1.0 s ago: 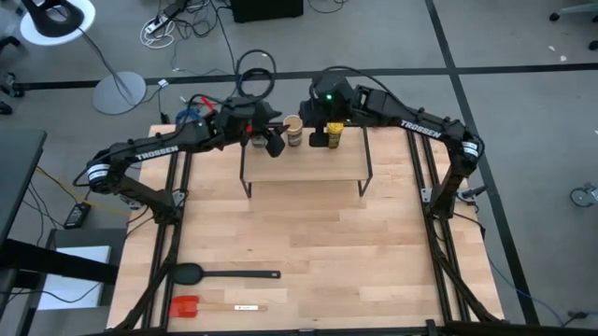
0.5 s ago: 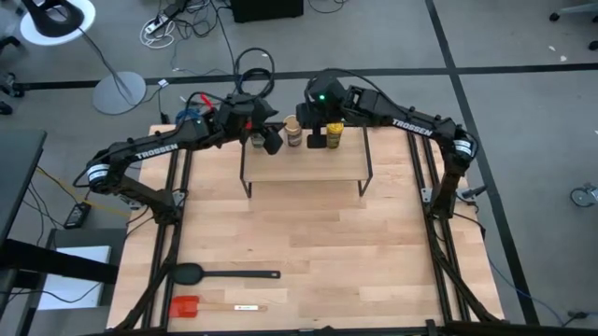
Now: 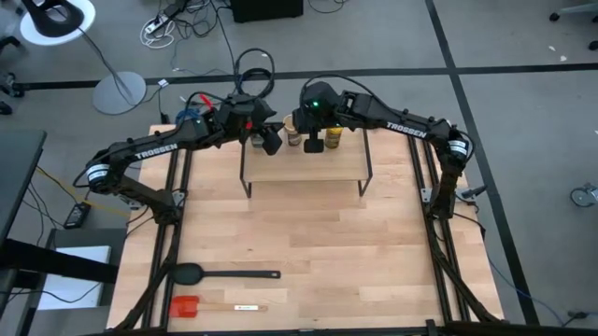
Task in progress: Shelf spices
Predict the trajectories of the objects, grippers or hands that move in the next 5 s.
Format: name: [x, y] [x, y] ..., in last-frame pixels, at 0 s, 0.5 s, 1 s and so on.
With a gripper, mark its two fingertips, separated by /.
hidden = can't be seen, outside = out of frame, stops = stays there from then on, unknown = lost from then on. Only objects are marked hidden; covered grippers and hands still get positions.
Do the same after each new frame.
robot's left gripper: [276, 113]/[284, 124] [276, 113]/[284, 124] [276, 112]/[283, 124] [230, 112]/[236, 127] [209, 148]/[211, 162] [232, 170]/[233, 184] [238, 178]/[238, 187] [238, 180]/[238, 189] [233, 182]/[234, 191] [234, 187]/[234, 196] [234, 189]/[234, 198]
robot's right gripper: [296, 123]/[296, 123] [297, 126]/[297, 126] [295, 123]/[295, 123] [333, 117]/[333, 117] [376, 159]/[376, 159] [365, 210]/[365, 210] [363, 207]/[363, 207] [365, 204]/[365, 204] [372, 204]/[372, 204] stops

